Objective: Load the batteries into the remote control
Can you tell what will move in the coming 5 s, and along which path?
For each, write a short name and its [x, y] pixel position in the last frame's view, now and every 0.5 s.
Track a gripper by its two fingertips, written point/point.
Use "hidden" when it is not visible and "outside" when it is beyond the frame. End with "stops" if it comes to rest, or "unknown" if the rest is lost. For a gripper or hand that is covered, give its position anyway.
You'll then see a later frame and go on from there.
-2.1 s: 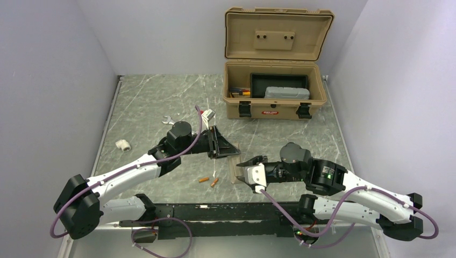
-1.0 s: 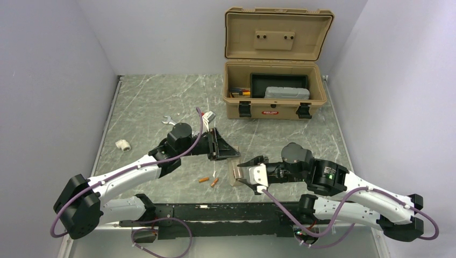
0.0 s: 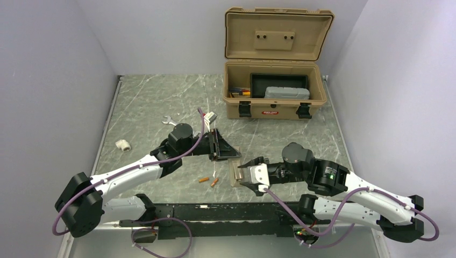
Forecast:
beige remote control: [235, 167] [236, 165] [234, 159] [231, 154] stops
robot's left gripper: [240, 156]/[241, 154] [240, 154]/[241, 152] [235, 145]/[237, 143] [231, 141]/[233, 139] stops
robot's right gripper: [240, 183]/[238, 168] [239, 173]/[240, 161] [232, 144]/[247, 133] [232, 154]/[248, 146] [231, 161]/[243, 153] [233, 162]/[241, 156] [234, 161]/[239, 158] [235, 161]/[239, 159] [235, 160]/[239, 157] [232, 163]/[240, 158] [231, 164]/[239, 159]

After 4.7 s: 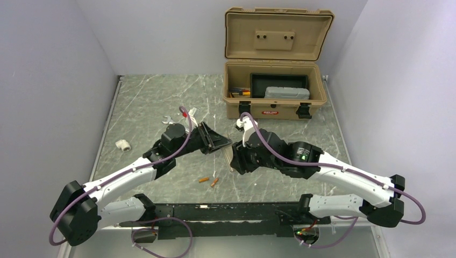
robot's left gripper: [229, 142]/[231, 140] [229, 142]/[231, 140] [229, 143]/[231, 141] [229, 143]/[231, 141] [229, 143]/[231, 141] [235, 148]/[237, 147] stops
robot's right gripper: [231, 164]/[239, 159] [231, 164]/[238, 159] [233, 162]/[237, 159] [234, 162]/[237, 160] [235, 161]/[238, 159] [244, 169]/[247, 159] [241, 175]/[241, 162] [236, 175]/[235, 164] stops

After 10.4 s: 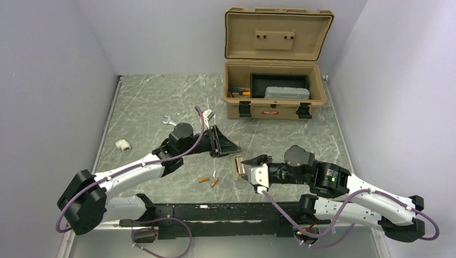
beige remote control: [237, 160] [238, 160] [238, 160] [238, 158] [238, 155] [237, 155] [237, 155] [237, 155] [237, 155] [235, 155] [229, 154]
robot's left gripper: [240, 150]/[241, 149] [240, 150]/[241, 148] [241, 149]/[242, 148] [240, 147]/[241, 146] [240, 143]/[241, 141] [240, 143]/[241, 142] [240, 144]/[241, 142] [240, 144]/[241, 142] [240, 144]/[241, 142] [238, 144]/[240, 143] [231, 142]/[233, 141]
robot's right gripper: [242, 175]/[241, 163] [241, 177]/[240, 164] [241, 179]/[239, 165] [236, 153]/[241, 142] [240, 150]/[254, 145] [240, 158]/[252, 155] [240, 160]/[250, 157] [240, 160]/[248, 158] [243, 161]/[248, 159] [246, 159]/[248, 158] [248, 155]/[249, 155]

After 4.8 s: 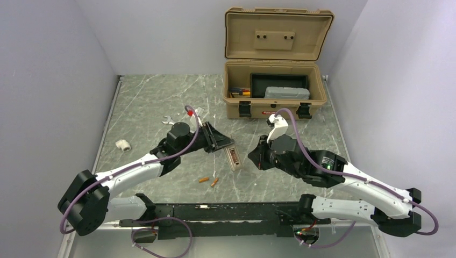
beige remote control: [232, 154] [223, 155] [200, 150] [187, 150] [185, 152] [185, 155] [185, 156] [194, 156] [209, 156] [218, 154] [224, 150]
orange battery: [214, 182] [214, 182] [214, 182] [214, 182] [214, 182] [214, 182] [217, 183] [225, 172] [239, 154] [240, 148] [233, 151]
robot's left gripper: [232, 142]/[234, 141] [222, 144]/[224, 142] [198, 140]/[201, 138] [181, 140]/[183, 137] [181, 141]/[183, 139] [182, 144]/[184, 143] [181, 144]/[184, 143] [183, 145]/[185, 143] [207, 142]/[208, 143] [225, 140]/[225, 142] [227, 136]/[228, 136]
robot's right gripper: [249, 154]/[250, 154] [250, 157]/[252, 157] [243, 169]/[248, 168] [218, 178]/[227, 177] [210, 180]/[218, 180] [212, 181]/[219, 181] [216, 180]/[219, 180] [225, 169]/[226, 169] [242, 146]/[242, 146] [243, 148]/[243, 147] [231, 150]/[231, 150]

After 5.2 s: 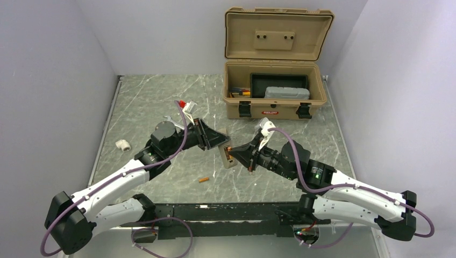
beige remote control: [226, 149] [227, 150] [227, 151] [227, 152] [227, 153] [227, 152] [227, 152] [228, 153] [229, 154] [229, 160] [228, 165]
orange battery: [229, 153] [229, 153] [229, 153] [229, 155] [229, 156] [230, 156] [230, 155] [231, 156] [232, 158] [232, 163] [231, 169]
robot's left gripper: [227, 136]/[229, 137] [228, 137]/[230, 137] [229, 138]/[231, 138] [228, 140]/[230, 140] [228, 141]/[230, 141] [228, 140]/[230, 140] [228, 140]/[230, 140] [229, 140]/[231, 141] [232, 142]/[233, 142] [232, 151]/[234, 151] [232, 153]/[234, 153]
robot's right gripper: [230, 150]/[230, 150] [230, 151]/[230, 150] [229, 150]/[230, 149] [230, 154]/[231, 153] [229, 154]/[230, 153] [229, 154]/[231, 151] [231, 152]/[235, 149] [232, 152]/[238, 147] [239, 154]/[244, 146] [239, 166]/[241, 156] [232, 167]/[233, 158]

